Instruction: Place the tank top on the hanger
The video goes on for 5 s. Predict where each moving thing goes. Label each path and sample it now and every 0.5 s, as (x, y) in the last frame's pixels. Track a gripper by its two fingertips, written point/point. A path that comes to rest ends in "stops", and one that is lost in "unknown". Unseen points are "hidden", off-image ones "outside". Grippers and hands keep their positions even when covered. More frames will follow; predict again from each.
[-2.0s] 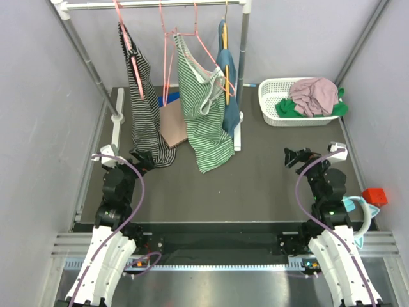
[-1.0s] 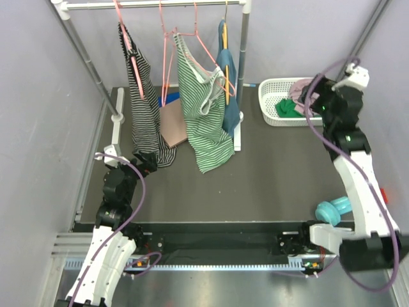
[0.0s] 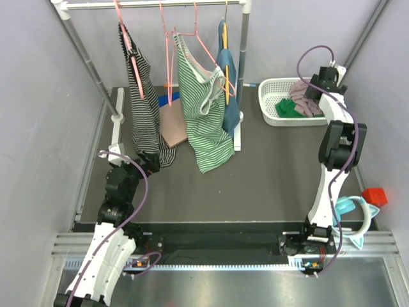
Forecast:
pink tank top: (314, 97) (314, 97) (312, 95) (281, 116) (241, 148) (232, 167) (242, 171) (245, 171) stops
robot's left gripper: (140, 159)/(158, 153) (140, 159)/(158, 153) (140, 159)/(158, 153) (142, 160)/(160, 154) (148, 160)/(166, 156) (168, 168)/(186, 168) (183, 178)/(199, 180) (187, 183)/(200, 185) (188, 182)/(201, 184) (195, 184)/(197, 184) (193, 168)/(193, 168)
robot's right gripper: (312, 98)/(331, 105) (324, 102)/(324, 102) (328, 73)/(328, 73) (315, 76)/(315, 76) (245, 108)/(245, 108) (274, 148)/(294, 152) (250, 169)/(269, 169) (211, 195)/(227, 190) (199, 194)/(216, 189) (207, 195)/(214, 193) (228, 181)/(228, 181)

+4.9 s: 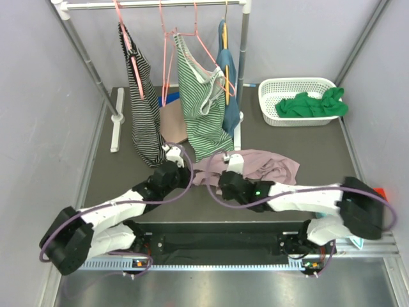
pink tank top: (246, 169) (246, 158) (252, 149) (260, 145) (272, 139) (263, 158) (251, 168) (251, 175) stops
robot's left gripper: (194, 174)/(194, 174) (186, 134)/(186, 134) (190, 109)/(190, 109) (233, 114)/(233, 114) (254, 93)/(254, 93) (224, 149)/(224, 149) (194, 162)/(212, 168) (180, 167)/(200, 172) (178, 165)/(198, 169) stops
robot's right gripper: (222, 186)/(223, 186) (287, 143)/(287, 143) (311, 116)/(311, 116) (312, 105)/(312, 105) (338, 84)/(339, 84) (288, 150)/(288, 150) (255, 170)/(264, 170) (231, 186)/(248, 176) (185, 144)/(207, 128) (172, 93)/(198, 84) (160, 89)/(183, 80)

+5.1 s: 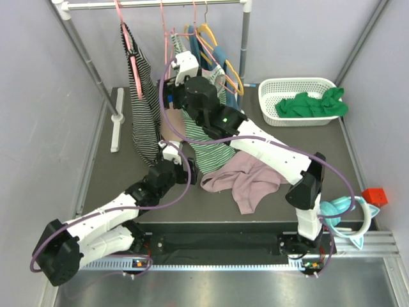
pink wire hanger: (167, 58) (173, 58) (173, 57) (172, 55) (171, 52) (174, 51) (177, 49) (183, 65) (200, 119) (231, 138) (253, 142)
robot's left gripper: (178, 165)/(198, 168) (178, 165)/(198, 168) (178, 165)/(198, 168) (178, 165)/(198, 169) (178, 165)/(198, 169) (178, 165)/(198, 169) (178, 165)/(198, 169) (177, 165)/(197, 168) (185, 167)/(203, 174) (195, 178)/(209, 185) (199, 180)/(210, 186)
robot's right gripper: (159, 91)/(182, 82) (165, 90)/(184, 84) (176, 89)/(179, 88) (177, 86)/(178, 86) (179, 86)/(180, 86) (181, 78)/(182, 77) (184, 70)/(185, 70) (198, 87)/(199, 87) (229, 143)/(230, 143) (269, 166)/(269, 166) (283, 166)/(283, 166)

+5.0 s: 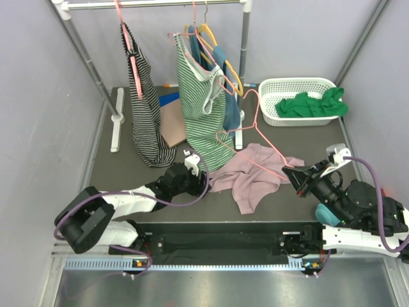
pink wire hanger: (254, 142) (257, 143) (260, 144) (262, 144) (263, 145) (264, 145) (263, 147) (255, 150) (240, 155) (231, 158) (230, 157)
robot's left gripper: (200, 181)/(211, 187) (210, 180)/(210, 180) (190, 173)/(204, 177) (203, 180)/(210, 185) (203, 178)/(213, 185) (211, 183)/(211, 183) (212, 157)/(212, 157) (207, 149)/(207, 149) (208, 146)/(208, 146) (212, 145)/(212, 145) (207, 144)/(214, 145)
robot's right gripper: (284, 166)/(284, 166) (285, 167)/(286, 167) (286, 168)/(287, 168) (288, 168)/(289, 168) (290, 169)/(290, 168) (292, 169)/(292, 169) (295, 169)/(296, 169) (287, 172)/(287, 172) (274, 176)/(274, 176) (260, 179)/(260, 179) (257, 179)/(258, 179)

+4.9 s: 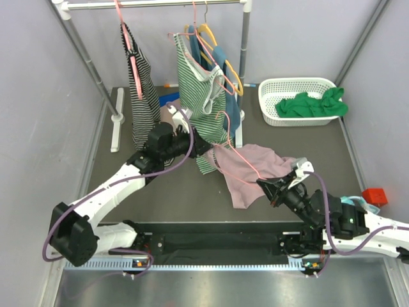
pink tank top: (249, 171) (249, 170) (249, 170) (247, 169) (244, 171) (242, 173) (242, 173) (242, 173) (240, 172) (235, 169) (235, 168)
pink wire hanger: (230, 157) (229, 156) (226, 157) (221, 159) (214, 166) (205, 175) (206, 175) (206, 174) (204, 171) (201, 167) (201, 169)
robot's left gripper: (210, 144)/(212, 145) (199, 134)/(213, 139) (215, 132)/(228, 140) (228, 136)/(231, 138) (225, 139)/(225, 139) (207, 154)/(208, 155) (206, 156)/(207, 156) (206, 155)/(206, 156) (202, 153)/(203, 153) (191, 150)/(192, 150) (195, 152)/(196, 153)
robot's right gripper: (258, 179)/(258, 179) (256, 178)/(257, 178) (253, 179)/(253, 178) (248, 181)/(248, 181) (239, 187)/(250, 182) (233, 191)/(250, 181) (217, 210)/(233, 199) (215, 207)/(228, 199) (230, 198)/(230, 198) (254, 181)/(254, 181) (271, 163)/(271, 163)

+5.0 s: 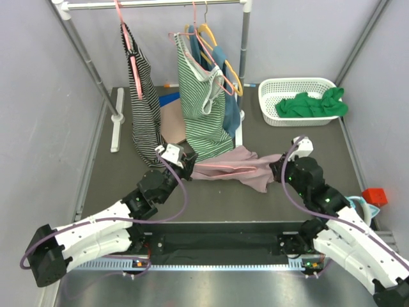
pink tank top: (235, 168) (235, 168) (235, 168) (235, 168) (233, 168) (234, 170) (237, 171) (238, 170) (236, 166) (229, 158) (206, 141)
pink wire hanger: (201, 169) (201, 169) (201, 169) (201, 169) (200, 169) (207, 175) (216, 183) (215, 177) (211, 162) (207, 144) (189, 117)
robot's left gripper: (195, 152)/(196, 153) (194, 152)/(195, 152) (194, 152)/(195, 152) (195, 152)/(195, 153) (194, 153)/(194, 153) (197, 153)/(198, 154) (212, 167)/(212, 168) (210, 168)/(211, 169) (195, 152)/(212, 168) (160, 150)/(183, 152) (153, 157)/(176, 155)
robot's right gripper: (272, 164)/(272, 164) (267, 169)/(267, 169) (258, 161)/(258, 161) (248, 158)/(248, 158) (223, 172)/(223, 172) (226, 181)/(242, 168) (231, 192)/(242, 176) (237, 200)/(240, 194) (234, 187)/(234, 186) (229, 172)/(230, 172) (211, 146)/(211, 146)

